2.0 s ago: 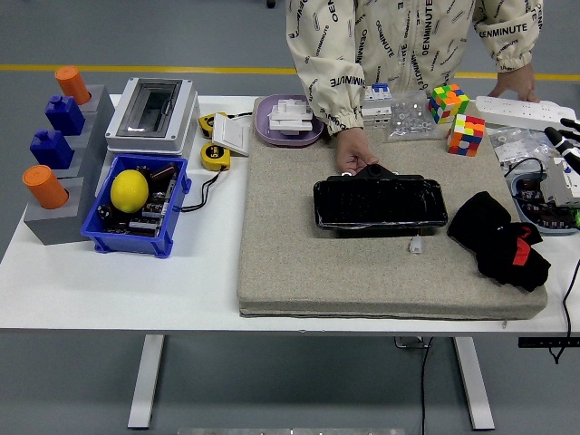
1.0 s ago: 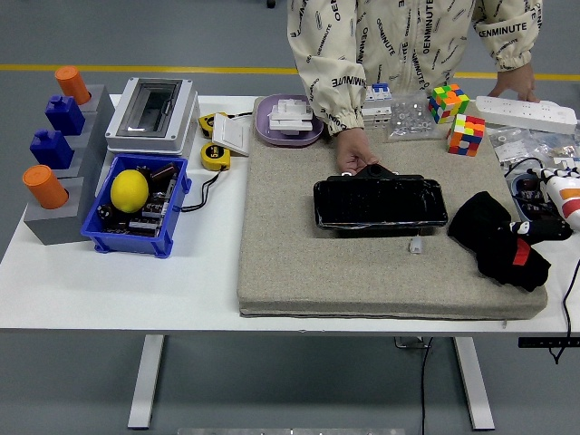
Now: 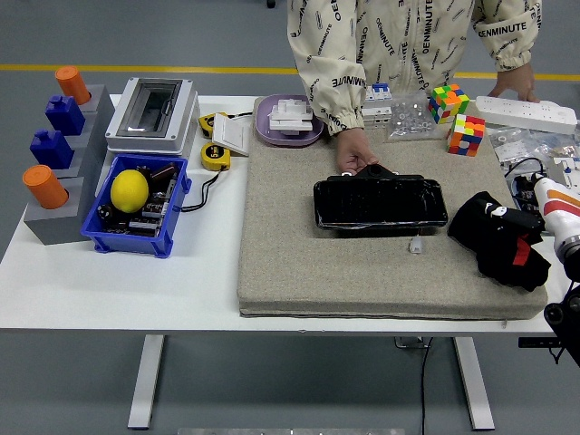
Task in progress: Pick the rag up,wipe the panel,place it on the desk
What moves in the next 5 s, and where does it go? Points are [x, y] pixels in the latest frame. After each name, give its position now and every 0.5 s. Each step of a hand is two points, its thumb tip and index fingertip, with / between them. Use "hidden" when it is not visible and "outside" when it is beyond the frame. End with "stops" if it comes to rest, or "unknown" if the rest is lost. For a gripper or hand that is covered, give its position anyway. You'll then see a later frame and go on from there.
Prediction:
black rag with red tag: [498, 241] [498, 241] [498, 241] [498, 241] [498, 241] [495, 241] [490, 243] [491, 244] [497, 245] [500, 233] [501, 210]
five-fingered robot hand: [479, 207]/[512, 197] [477, 209]/[507, 190] [472, 224]/[508, 203] [472, 222]/[507, 207] [466, 222]/[500, 208] [452, 230]/[492, 213] [445, 238]/[485, 219] [453, 246]/[485, 222] [464, 245]/[492, 220] [471, 232]/[497, 207] [473, 209]/[498, 182]

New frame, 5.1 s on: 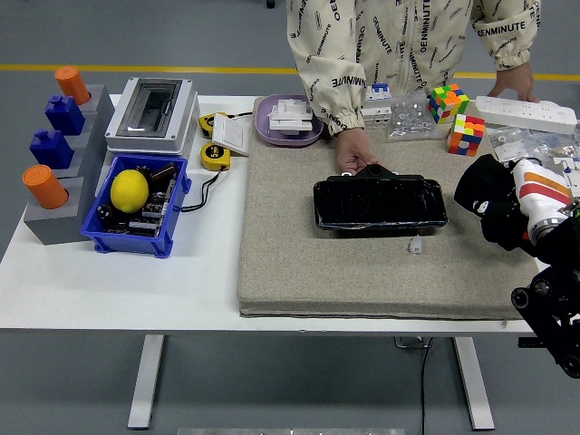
black rag with red tag: [501, 205] [473, 193] [458, 197] [435, 197] [391, 200] [344, 212] [326, 222] [372, 208] [429, 202] [459, 199] [456, 196]
five-fingered robot hand: [474, 204]/[498, 177] [446, 193]/[470, 164] [428, 198]/[450, 168] [405, 199]/[426, 168] [365, 208]/[382, 173] [322, 227]/[331, 188] [305, 238]/[309, 197] [350, 221]/[358, 181] [405, 212]/[417, 174] [435, 209]/[447, 171] [434, 207]/[444, 169]
human hand on the left: [376, 162]/[362, 172] [376, 162]/[362, 172] [376, 162]/[362, 172] [377, 162]/[362, 172] [377, 163]/[362, 172] [377, 163]/[362, 172] [377, 162]/[362, 172] [385, 167]/[362, 173] [385, 167]/[363, 173] [389, 168]/[364, 172] [381, 163]/[363, 172]

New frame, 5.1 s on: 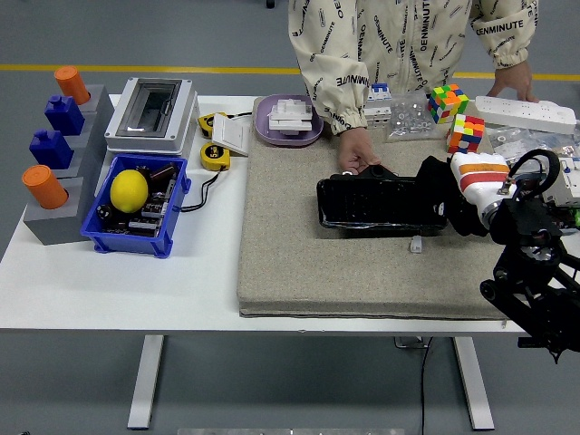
black rag with red tag: [456, 196] [402, 196] [353, 203] [330, 215] [324, 219] [362, 198] [409, 189] [455, 186] [460, 188] [455, 191] [420, 189]
five-fingered robot hand: [433, 207]/[443, 169] [382, 206]/[390, 168] [333, 217]/[338, 177] [310, 232]/[312, 191] [305, 236]/[306, 194] [342, 210]/[348, 172] [386, 197]/[396, 162] [431, 191]/[446, 158] [435, 192]/[451, 160] [429, 194]/[446, 163] [396, 194]/[412, 163]
human hand on the left: [380, 162]/[362, 172] [379, 163]/[362, 172] [381, 165]/[362, 172] [390, 167]/[362, 172] stops

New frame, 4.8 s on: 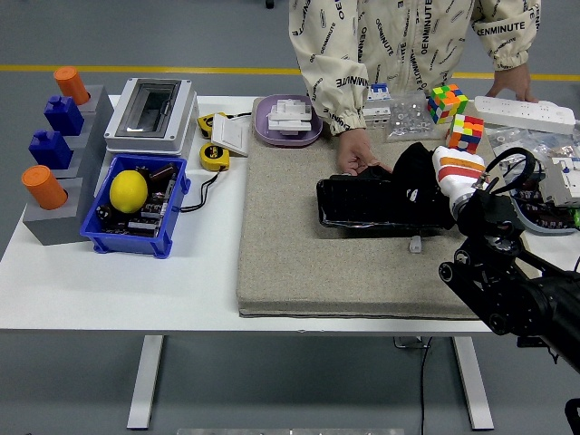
black rag with red tag: [431, 188] [399, 192] [364, 201] [335, 222] [323, 230] [338, 219] [375, 205] [412, 197] [442, 195] [469, 196] [491, 194]
five-fingered robot hand: [407, 192]/[423, 161] [374, 198]/[389, 167] [340, 212]/[350, 176] [313, 239]/[316, 200] [302, 248]/[302, 208] [318, 235]/[322, 195] [353, 216]/[362, 179] [389, 206]/[399, 171] [418, 203]/[430, 170] [446, 202]/[458, 169] [468, 201]/[481, 166]

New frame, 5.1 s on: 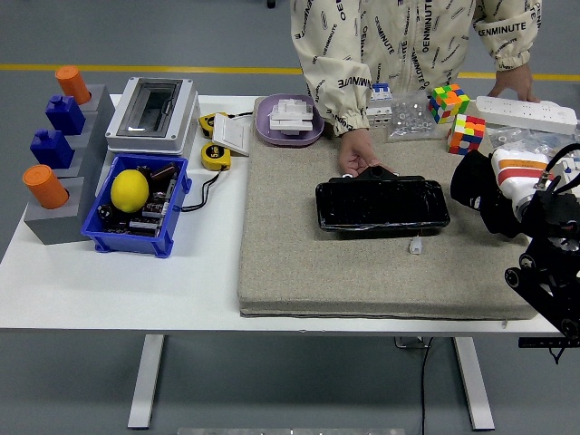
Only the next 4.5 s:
black rag with red tag: [494, 194] [507, 201] [515, 211] [516, 223] [504, 230] [505, 236] [506, 239] stops
five-fingered robot hand: [470, 200]/[484, 166] [483, 206]/[498, 171] [490, 209]/[508, 174] [491, 219]/[510, 185] [478, 225]/[500, 191] [480, 231]/[502, 199] [480, 234]/[503, 203] [476, 231]/[503, 204] [475, 228]/[505, 202] [475, 224]/[506, 199]

